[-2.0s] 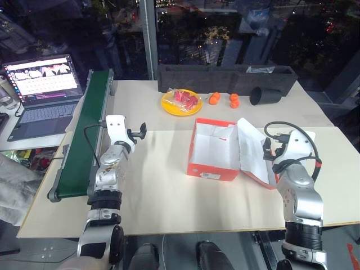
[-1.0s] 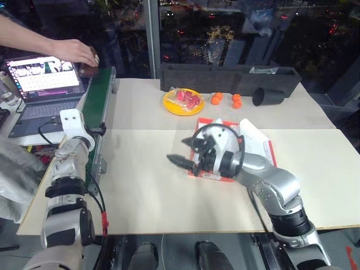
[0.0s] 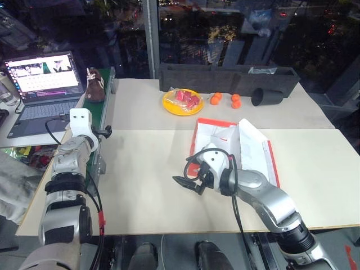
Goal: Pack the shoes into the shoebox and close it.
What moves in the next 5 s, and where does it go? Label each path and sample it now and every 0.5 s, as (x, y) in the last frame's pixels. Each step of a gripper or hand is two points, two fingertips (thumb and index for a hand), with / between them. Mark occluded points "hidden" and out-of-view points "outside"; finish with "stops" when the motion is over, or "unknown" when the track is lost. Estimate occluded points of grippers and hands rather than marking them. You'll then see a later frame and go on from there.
brown shoe: (95, 86) (92, 100) (89, 115) (92, 120) (93, 119) (114, 115) (180, 125) (190, 127) (190, 125) (190, 125) (201, 121)
left gripper: (76, 125)/(109, 125) (74, 123)/(103, 123) (77, 123)/(100, 123) (81, 125)/(101, 125) (83, 125)/(103, 125) (103, 122)/(123, 122) (168, 128)/(180, 132) (181, 129)/(190, 133) (181, 128)/(190, 131) (181, 127)/(190, 131) (183, 130)/(193, 134)
right gripper: (173, 177)/(186, 159) (177, 177)/(189, 160) (178, 177)/(191, 160) (179, 174)/(192, 157) (179, 172)/(193, 156) (184, 156)/(200, 145) (196, 117)/(211, 118) (194, 118)/(202, 116) (197, 117)/(204, 117) (199, 117)/(205, 118) (210, 114)/(216, 114)

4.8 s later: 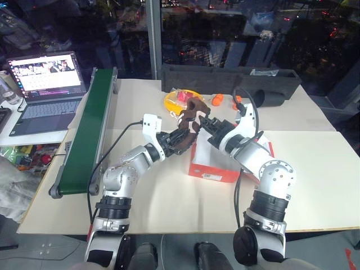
brown shoe: (190, 125) (217, 116) (227, 138) (227, 158) (224, 160) stops
brown shoe: hidden hidden hidden hidden hidden (78, 47) (94, 62) (103, 80) (99, 93) (95, 107) (92, 121)
red shoebox with hinged lid: (231, 152) (229, 152) (232, 155) (236, 156) stops
left gripper: (181, 127)/(190, 130) (187, 134)/(199, 139) (191, 139)/(204, 144) (189, 140)/(202, 145) (134, 125)/(158, 127) (88, 120)/(120, 120) (83, 124)/(115, 124) (81, 125)/(114, 125) (78, 126)/(111, 126) (75, 127)/(108, 126) (80, 129)/(104, 128)
right gripper: (199, 116)/(205, 118) (227, 110)/(232, 108) (234, 131)/(238, 127) (226, 150)/(230, 145) (221, 130)/(233, 127) (197, 150)/(210, 137) (180, 177)/(192, 157) (179, 178)/(192, 157) (179, 175)/(193, 155) (179, 172)/(193, 153) (180, 170)/(194, 152)
human hand on the left: outside outside outside outside outside (76, 48)/(86, 55) (67, 61)/(75, 61) outside outside outside outside

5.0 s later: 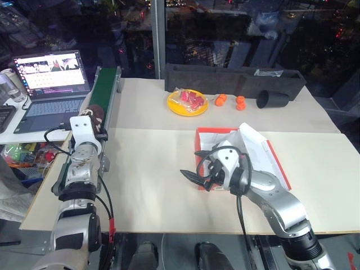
brown shoe: (92, 121) (103, 101) (154, 110) (185, 117) (187, 118) (188, 118) (188, 118) (229, 94) (227, 131) (215, 152) (208, 161)
left gripper: (80, 129)/(104, 128) (93, 111)/(114, 109) (143, 117)/(161, 120) (174, 121)/(189, 128) (176, 123)/(191, 130) (177, 124)/(192, 130) (178, 124)/(193, 130) (178, 125)/(196, 135) (180, 129)/(199, 139) (180, 137)/(196, 152) (187, 142)/(201, 159)
right gripper: (180, 170)/(194, 152) (184, 153)/(201, 140) (189, 121)/(205, 117) (191, 103)/(205, 105) (189, 115)/(200, 115) (187, 122)/(196, 121) (191, 123)/(197, 121) (234, 100)/(239, 96) (232, 130)/(236, 126) (222, 149)/(225, 145) (211, 161)/(214, 156)

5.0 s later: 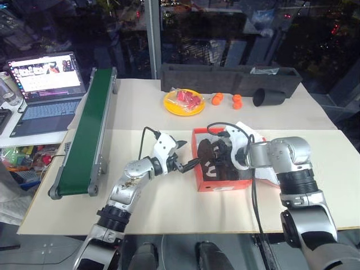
brown shoe: (226, 161) (222, 161) (225, 161) (225, 160) (224, 160) (225, 159) (223, 158) (221, 157) (220, 153) hidden hidden
red shoebox with hinged lid: (236, 159) (233, 159) (236, 159) (235, 159) (234, 159) (234, 158) (233, 157) (231, 155) (228, 144) (222, 146) (220, 152)
white VR controller: hidden hidden hidden hidden hidden (17, 208) (62, 194) (60, 178) hidden hidden hidden
left gripper: (187, 142)/(201, 159) (189, 141)/(203, 159) (189, 142)/(202, 160) (193, 145)/(205, 165) (197, 147)/(207, 168) (196, 146)/(207, 166) (196, 144)/(207, 164) (194, 141)/(205, 161) (194, 140)/(205, 160) (192, 141)/(204, 160) (187, 139)/(200, 158)
right gripper: (211, 161)/(214, 156) (204, 161)/(206, 156) (231, 140)/(235, 137) (255, 163)/(259, 160) (260, 185)/(264, 179) (265, 185)/(269, 180) (271, 179)/(275, 176) (275, 173)/(278, 169) (275, 130)/(279, 126) (235, 140)/(239, 136) (206, 155)/(210, 153)
human hand on the right: outside outside outside outside outside (96, 198)/(0, 217) (145, 185)/(45, 191) (150, 179)/(37, 179) outside outside outside

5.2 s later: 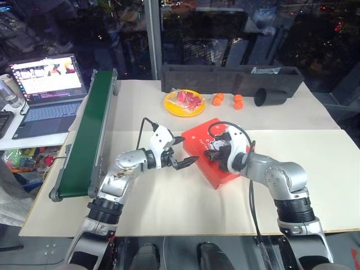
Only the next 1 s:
left gripper: (185, 138)/(199, 157) (162, 136)/(183, 148) (139, 135)/(167, 139)
right gripper: (204, 152)/(208, 150) (231, 152)/(239, 145) (258, 152)/(270, 140)

